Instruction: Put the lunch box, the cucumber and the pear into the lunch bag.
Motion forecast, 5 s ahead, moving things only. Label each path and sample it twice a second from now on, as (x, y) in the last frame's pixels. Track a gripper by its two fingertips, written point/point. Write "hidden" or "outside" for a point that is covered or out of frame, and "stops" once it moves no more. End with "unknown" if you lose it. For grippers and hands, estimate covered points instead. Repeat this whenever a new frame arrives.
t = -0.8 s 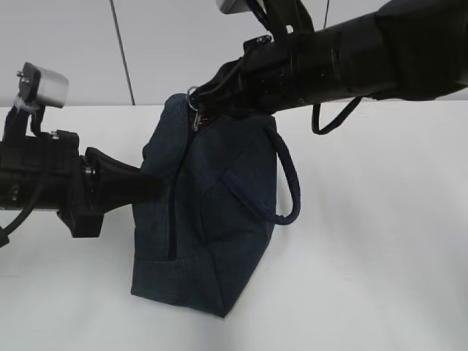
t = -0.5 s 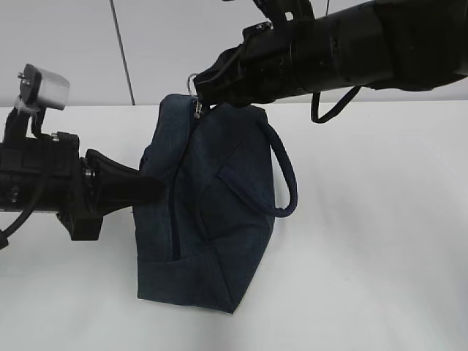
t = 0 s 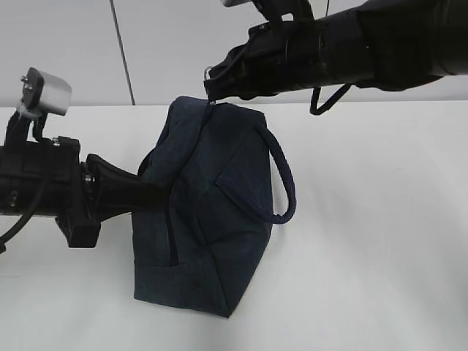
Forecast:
robot's left gripper: (161, 197)/(161, 197) (160, 203)/(160, 203) (153, 192)/(153, 192) (137, 202)/(146, 209) (50, 229)/(72, 241) outside outside stops
robot's right gripper: (219, 77)/(219, 77) (235, 73)/(235, 73) (258, 109)/(258, 109) (269, 88)/(283, 98) (309, 83)/(337, 85) (403, 190)/(442, 181) outside stops

